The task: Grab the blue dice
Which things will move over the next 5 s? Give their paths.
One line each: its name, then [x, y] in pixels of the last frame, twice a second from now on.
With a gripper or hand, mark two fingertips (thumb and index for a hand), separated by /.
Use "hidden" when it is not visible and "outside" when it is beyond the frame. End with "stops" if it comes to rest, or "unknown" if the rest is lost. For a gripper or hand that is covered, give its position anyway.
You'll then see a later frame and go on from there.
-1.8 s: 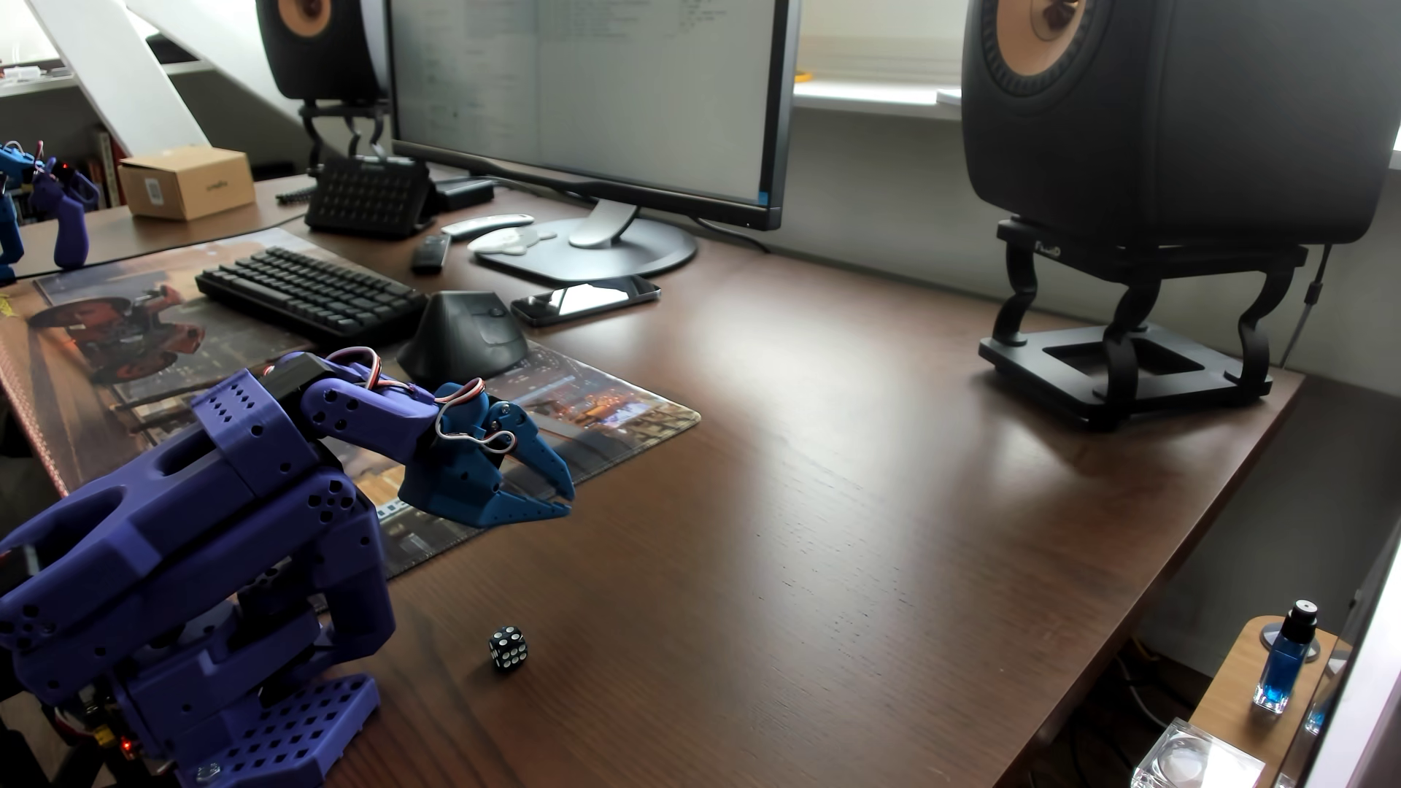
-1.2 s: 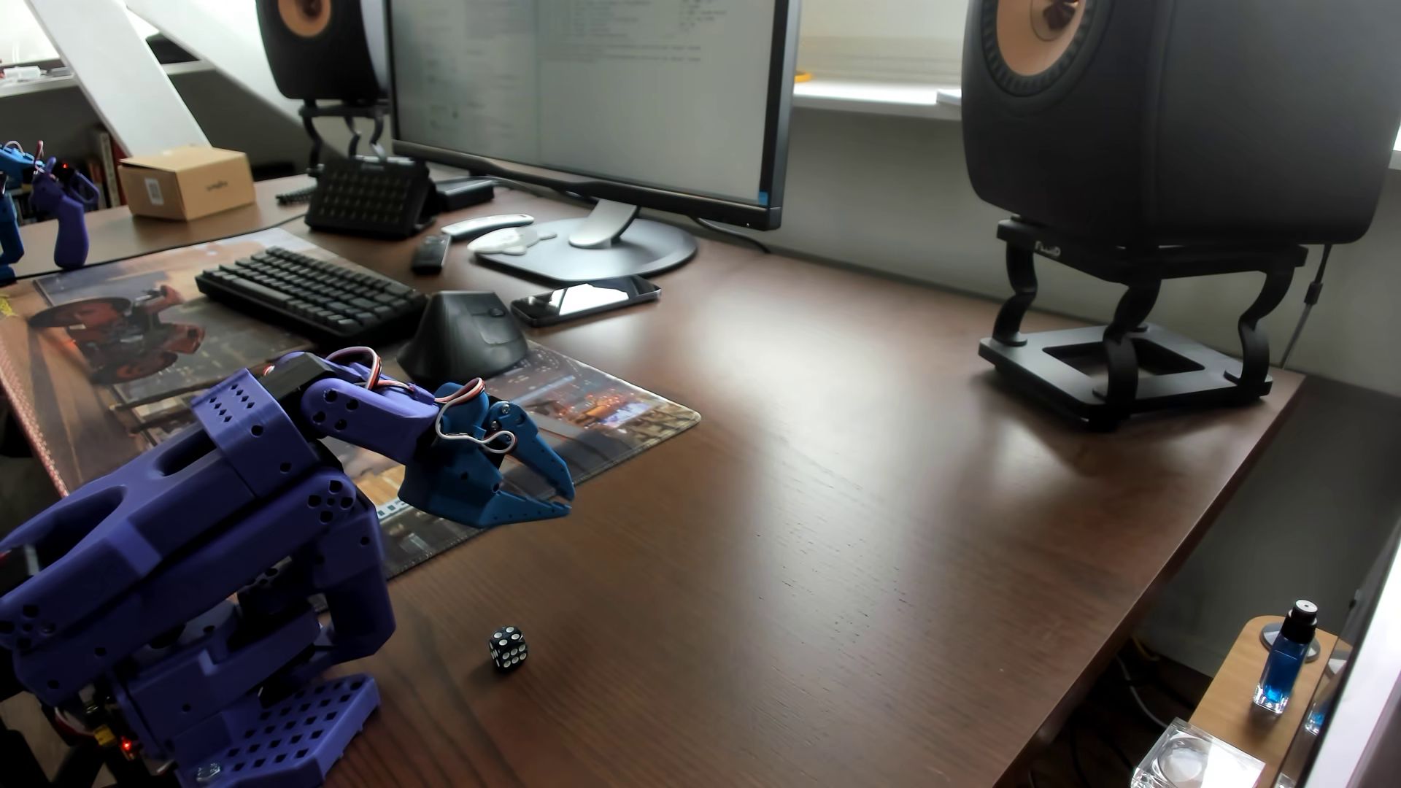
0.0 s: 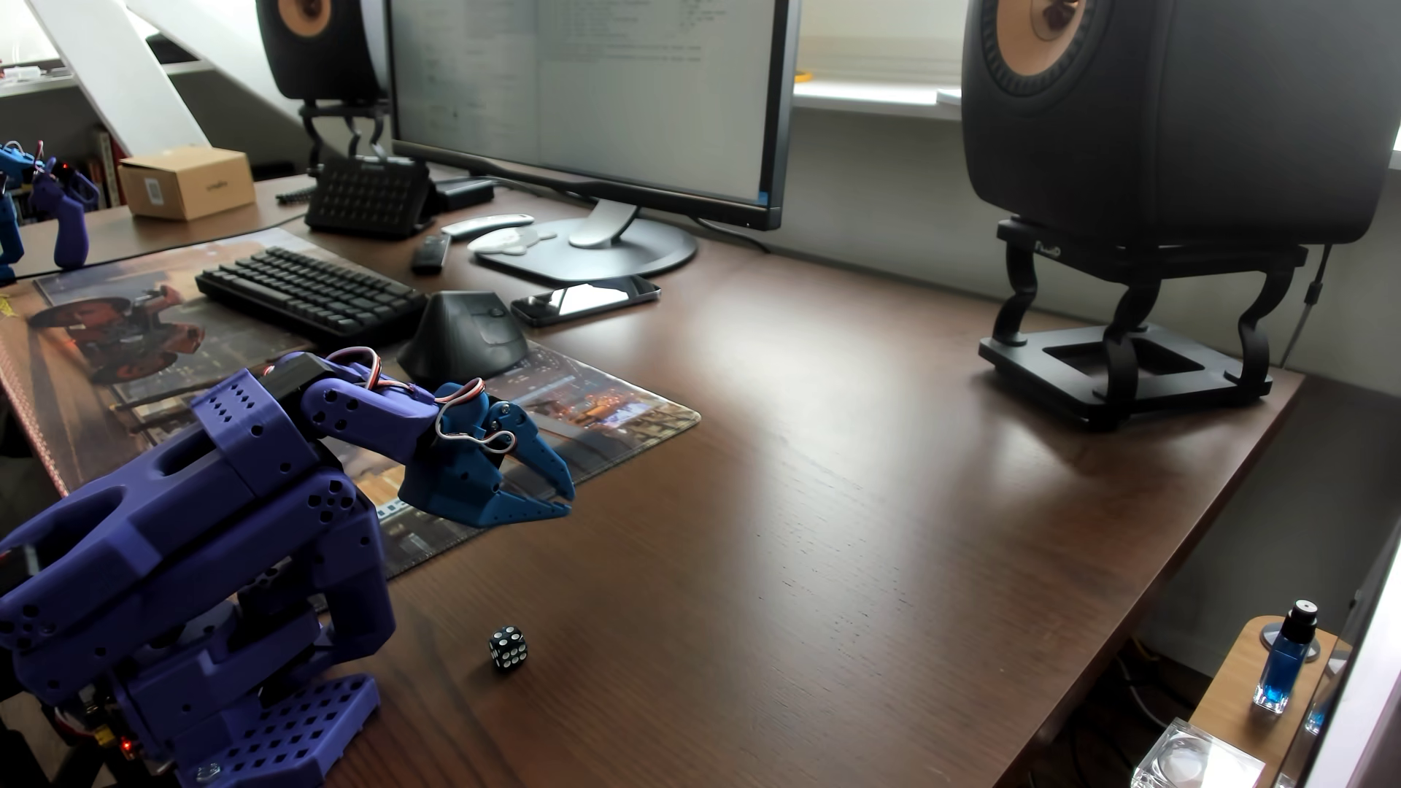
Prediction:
blue robot gripper: [569, 512]/[574, 495] [569, 512]/[574, 495] [569, 512]/[574, 495] [569, 512]/[574, 495] [569, 512]/[574, 495] [569, 512]/[574, 495] [569, 512]/[574, 495] [572, 475]/[575, 459] [566, 490]/[570, 476] [554, 554]/[562, 542] [542, 598]/[551, 582]
human hand on the right: outside outside [61, 274]/[94, 295] [59, 288]/[98, 305] [69, 296]/[118, 306] [81, 264]/[121, 276] [87, 211]/[106, 232] [70, 156]/[85, 183] [53, 151]/[72, 174] [46, 179]/[67, 194] [42, 195]/[64, 206]

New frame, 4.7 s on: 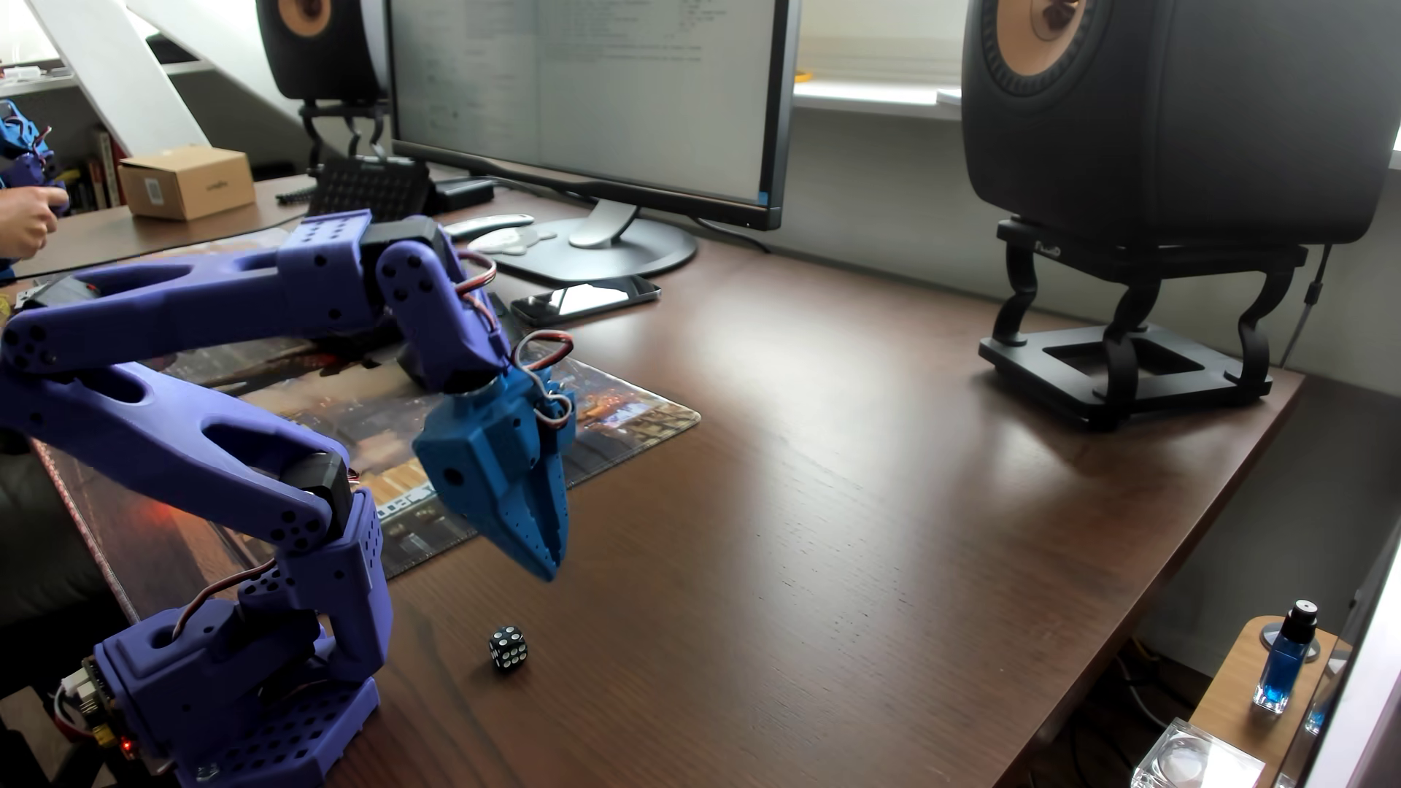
blue robot gripper: [549, 580]/[558, 569] [537, 610]/[546, 590] [524, 641]/[533, 611] [513, 638]/[519, 609] [505, 586]/[503, 571] [476, 578]/[459, 561] [470, 595]/[444, 572] [487, 610]/[461, 584] [503, 626]/[476, 597] [509, 650]/[482, 618] [512, 664]/[484, 629]
human hand on the right: [44, 190]/[66, 201] [40, 198]/[62, 210] [37, 206]/[59, 218] [39, 198]/[60, 214] [49, 169]/[69, 191] [60, 168]/[83, 190] [67, 184]/[93, 204] [70, 200]/[97, 218] [72, 214]/[100, 231] stops

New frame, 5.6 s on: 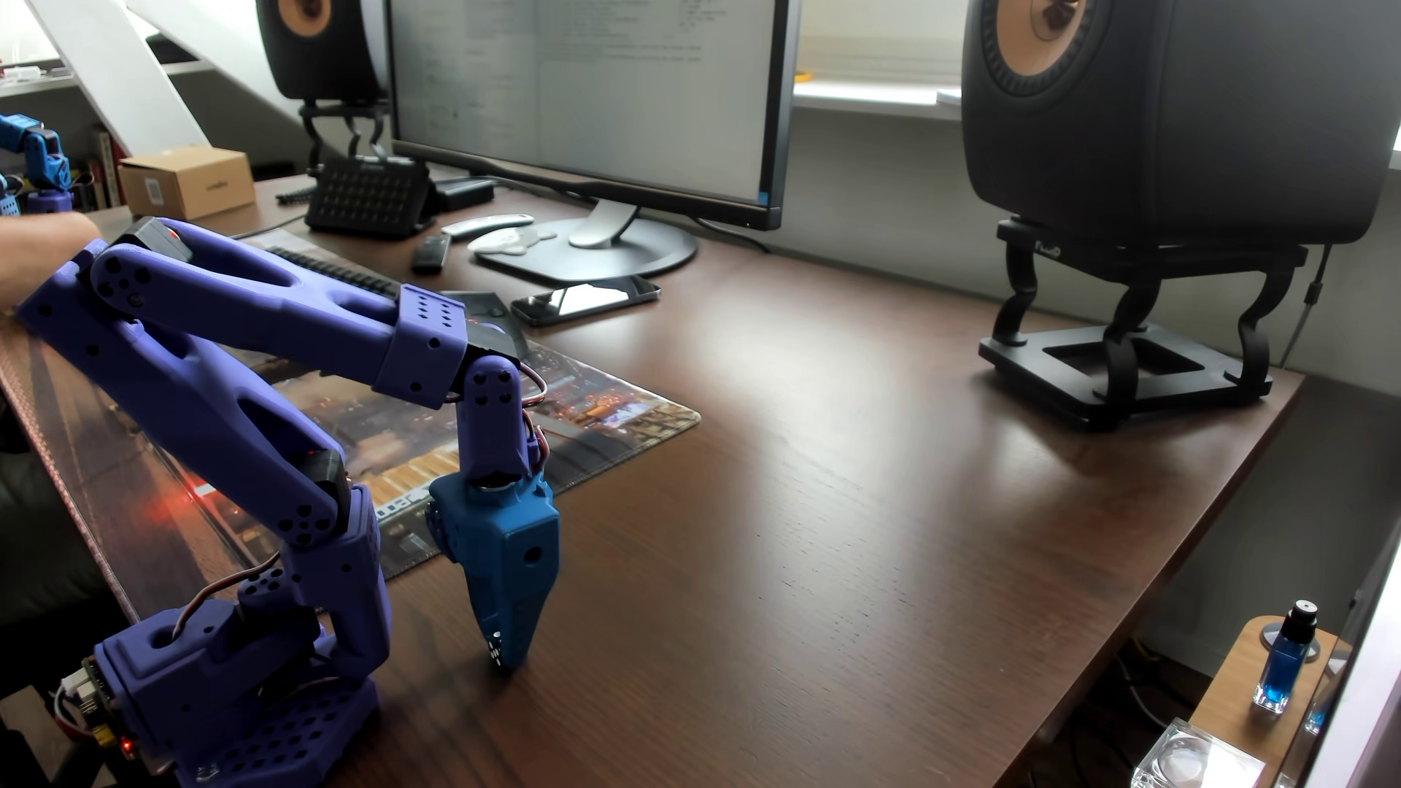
dark blue dice with white pips: [504, 648] [560, 593] [556, 352] [508, 203] [467, 246] [533, 325] [580, 324] [573, 307] [597, 304] [626, 488] hidden
blue robot gripper: [510, 670]/[493, 644] [563, 613]/[554, 591] [554, 372]/[561, 350] [507, 223]/[519, 196] [471, 267]/[479, 234] [537, 344]/[544, 312] [581, 344]/[588, 309] [577, 325]/[582, 289] [593, 287]/[598, 244] [593, 287]/[602, 228] [588, 273]/[596, 214]
human hand on the right: [70, 223]/[98, 241] [96, 180]/[123, 201] [66, 96]/[91, 125] [37, 63]/[56, 93] [37, 105]/[52, 132] [66, 128]/[87, 156] [72, 119]/[94, 145] [72, 99]/[93, 127] [81, 83]/[98, 112] stops

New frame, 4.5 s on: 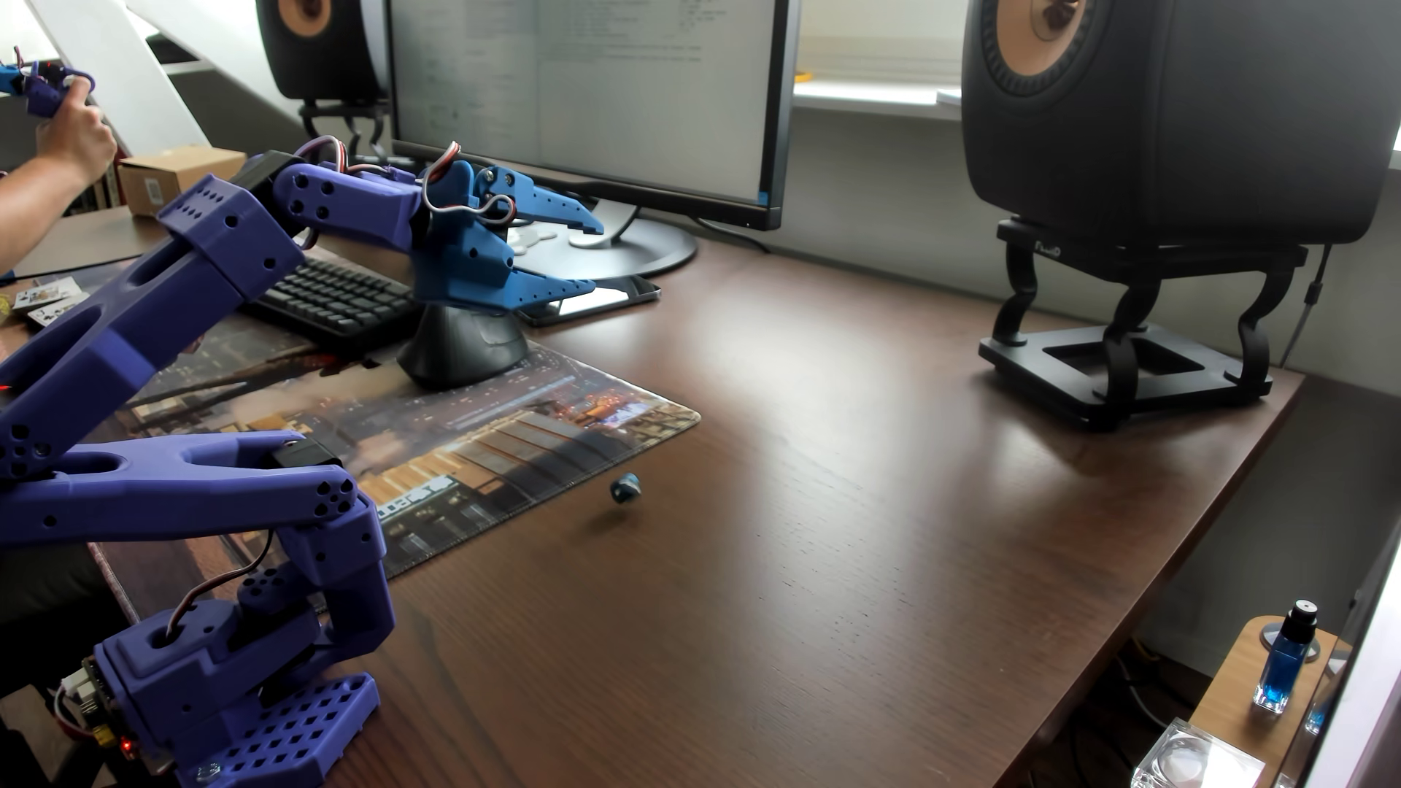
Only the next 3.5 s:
blue robot gripper: [593, 287]/[602, 228] [588, 273]/[596, 214] [584, 307]/[591, 260] [582, 411]/[584, 396] [545, 506]/[549, 492] [550, 485]/[553, 471] [558, 466]/[560, 453] [558, 466]/[560, 453]
human hand on the right: [81, 81]/[98, 112] [73, 84]/[96, 112] [75, 105]/[97, 130] [92, 153]/[105, 177] [92, 190]/[114, 208] [88, 185]/[115, 203] [67, 179]/[95, 195] [205, 253]/[242, 255]

